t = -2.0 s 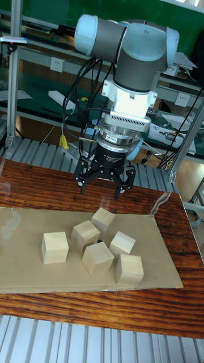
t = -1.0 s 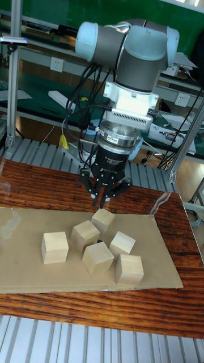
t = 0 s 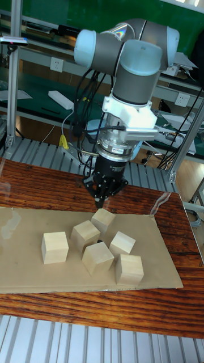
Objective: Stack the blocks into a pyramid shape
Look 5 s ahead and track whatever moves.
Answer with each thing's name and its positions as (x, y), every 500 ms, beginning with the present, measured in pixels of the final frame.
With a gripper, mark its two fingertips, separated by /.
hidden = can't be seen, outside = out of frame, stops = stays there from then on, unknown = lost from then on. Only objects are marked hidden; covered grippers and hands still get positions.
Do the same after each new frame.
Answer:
black two-finger gripper: (98, 207)/(101, 207) (101, 212)/(103, 211) (103, 213)/(105, 213) (99, 215)/(101, 214) (92, 218)/(95, 217) (94, 221)/(97, 220) (95, 223)/(97, 222) stops

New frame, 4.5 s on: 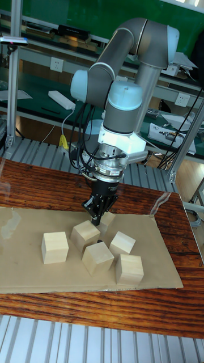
light wooden cube: (55, 248) (55, 248) (55, 248) (55, 248) (55, 248) (55, 248) (55, 248) (55, 248) (52, 249) (49, 250) (48, 251)
light wooden cube: (85, 236) (85, 236) (85, 236) (85, 236) (85, 237) (84, 237) (83, 238) (81, 239) (77, 243) (72, 246) (69, 249)
black two-finger gripper: (95, 226)/(97, 225) (95, 224)/(97, 223) (94, 223)/(97, 222) (95, 225)/(98, 225) (96, 229)/(98, 228) (94, 228)/(96, 228) (92, 228)/(94, 227) (90, 228)/(92, 227) (88, 232)/(91, 231) (87, 235)/(90, 234) (91, 236)/(94, 235)

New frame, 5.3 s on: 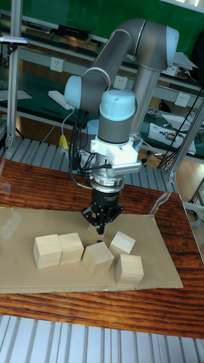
light wooden cube: (98, 258) (98, 258) (98, 258) (98, 258) (98, 258) (98, 257) (97, 254) (94, 250) (91, 245) stops
black two-finger gripper: (99, 234)/(102, 233) (106, 245)/(109, 244) (112, 255)/(115, 255) (114, 262)/(117, 261) (111, 266)/(114, 266) (108, 268)/(111, 268) (104, 266)/(107, 265) (100, 263)/(103, 263) (96, 261)/(98, 260) (97, 258)/(100, 257) (100, 253)/(103, 253)

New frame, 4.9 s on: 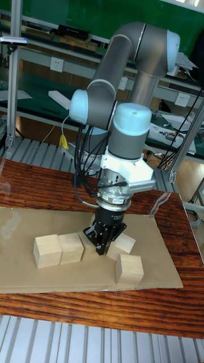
light wooden cube: (121, 246) (121, 246) (121, 246) (129, 245) (131, 246) stops
black two-finger gripper: (99, 255)/(102, 254) (105, 248)/(107, 248) (110, 242)/(113, 242) (105, 244)/(108, 243) (104, 242)/(110, 240) (104, 237)/(114, 233) (105, 228)/(118, 218) (105, 223)/(120, 210) (105, 224)/(118, 213) (105, 226)/(116, 215) (103, 227)/(114, 216)

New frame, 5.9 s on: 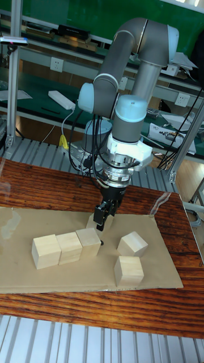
light wooden cube: (100, 225) (102, 220) (102, 216) (99, 217) (96, 218) (93, 220) (88, 225) (83, 229) (82, 230) (83, 231) (84, 233)
black two-finger gripper: (100, 230)/(111, 218) (100, 226)/(113, 215) (100, 223)/(115, 213) (96, 223)/(113, 213) (92, 223)/(111, 214) (87, 225)/(108, 217) (81, 230)/(103, 223) (75, 235)/(98, 230) (74, 236)/(97, 231) (75, 237)/(98, 232) (76, 239)/(99, 233)

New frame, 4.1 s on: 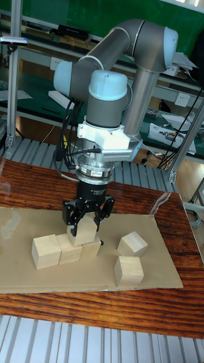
black two-finger gripper: (74, 236)/(97, 231) (75, 237)/(98, 232) (76, 239)/(99, 233) (72, 239)/(99, 232) (76, 235)/(101, 229) (79, 231)/(103, 225) (85, 228)/(108, 222) (103, 228)/(126, 222) (117, 229)/(141, 223) (119, 236)/(143, 228) (122, 244)/(144, 233)

